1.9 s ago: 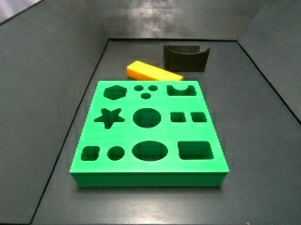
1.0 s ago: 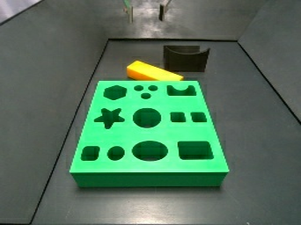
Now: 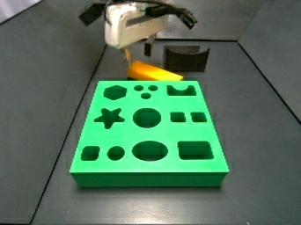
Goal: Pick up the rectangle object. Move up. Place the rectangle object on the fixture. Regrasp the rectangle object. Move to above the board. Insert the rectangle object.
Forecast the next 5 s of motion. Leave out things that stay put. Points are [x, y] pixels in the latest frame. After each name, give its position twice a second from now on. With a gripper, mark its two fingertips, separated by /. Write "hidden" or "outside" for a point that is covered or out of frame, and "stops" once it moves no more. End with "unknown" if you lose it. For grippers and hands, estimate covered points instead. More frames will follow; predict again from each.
orange rectangular block: [154, 75] [154, 75] [154, 75] [154, 75] [154, 76] [154, 78] [155, 78] [157, 74] [158, 69] [159, 55] [161, 44]
green board with shaped holes: [149, 130] [149, 130] [149, 130] [149, 130] [148, 132] [147, 134] [146, 136] stops
gripper: [147, 58]/[130, 68] [148, 64]/[130, 74] [146, 69]/[127, 79] [148, 69]/[127, 78] [148, 72]/[127, 81] [143, 74]/[134, 78] [145, 74]/[136, 78] [145, 72]/[136, 76] [147, 64]/[137, 68] [147, 50]/[136, 54] [147, 30]/[136, 33]

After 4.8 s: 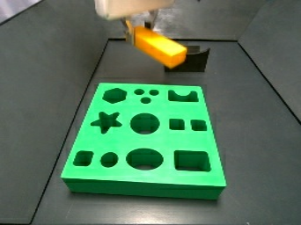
orange rectangular block: [159, 47] [163, 39] [167, 32] [177, 27] [187, 23] [196, 16] [196, 0] [194, 9] [190, 30] [190, 45] [189, 46]
gripper: [147, 38]/[136, 41] [146, 15]/[135, 18] [158, 23]/[145, 25] [176, 29]/[162, 30] [193, 31]/[178, 32] [197, 10]/[183, 11] [195, 3]/[182, 3] [193, 19]/[180, 19] [191, 43]/[179, 43] [191, 56]/[179, 56] [200, 53]/[173, 53]

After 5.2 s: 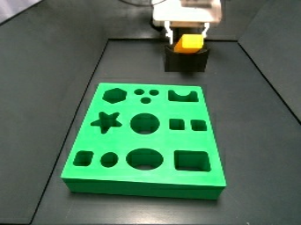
gripper: [201, 47]/[174, 47] [206, 26]/[177, 26] [215, 9]/[182, 7] outside outside outside outside outside outside [211, 10]/[178, 9] [207, 35]/[176, 36]

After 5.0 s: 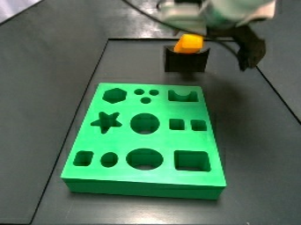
orange rectangular block: [188, 47] [187, 44] [188, 21] [189, 0] hidden hidden [160, 0] [155, 0] [155, 0] [173, 23] [199, 65]
gripper: [207, 35]/[176, 36] [197, 43]/[184, 43] [198, 22]/[184, 22] outside outside outside outside outside outside outside [221, 47]/[185, 45]

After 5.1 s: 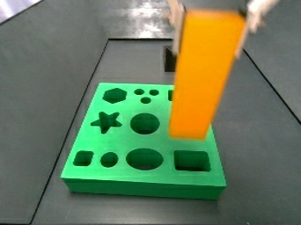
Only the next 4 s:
orange rectangular block: [205, 74] [212, 101] [212, 101] [209, 105] [204, 116] [208, 119] [212, 123] [210, 125] [208, 124]
green board with shaped holes: [145, 137] [145, 137] [145, 137] [145, 137] [146, 137] [147, 137] [148, 137] [149, 135] [151, 128]
gripper: [225, 58]/[190, 56] [232, 81]/[197, 79] [232, 81]/[197, 80] [227, 85]/[193, 83] [222, 99]/[189, 98] [221, 99]/[189, 98] [229, 105]/[198, 104] [223, 119]/[195, 119] [220, 114]/[195, 115]

